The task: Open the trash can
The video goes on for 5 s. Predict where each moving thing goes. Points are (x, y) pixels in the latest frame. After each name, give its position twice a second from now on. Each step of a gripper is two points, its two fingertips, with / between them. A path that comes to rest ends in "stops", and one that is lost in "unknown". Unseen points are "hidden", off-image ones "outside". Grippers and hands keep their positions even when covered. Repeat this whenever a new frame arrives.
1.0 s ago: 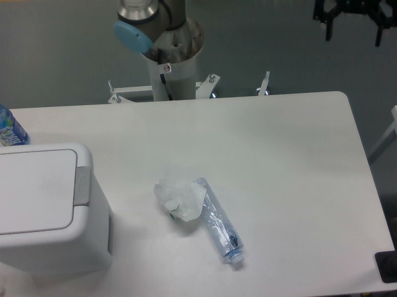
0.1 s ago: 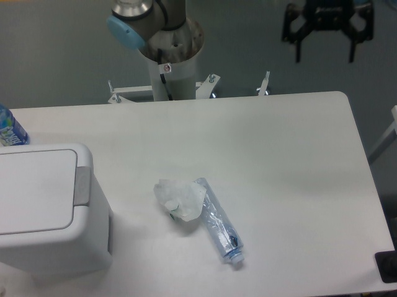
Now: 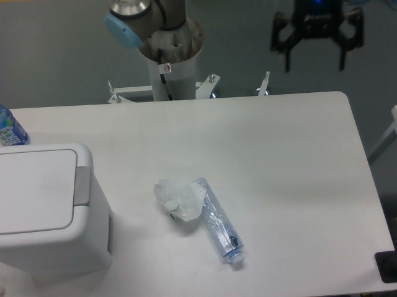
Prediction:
gripper: (342, 65)/(292, 67) (265, 124)/(214, 131) (193, 168)/(142, 173) (155, 173)/(104, 177) (140, 180)/(89, 183) (135, 184)/(85, 187) (136, 185)/(86, 188) (136, 186)/(86, 189) (136, 187)/(87, 190) (136, 188)/(86, 190) (154, 184)/(101, 189)

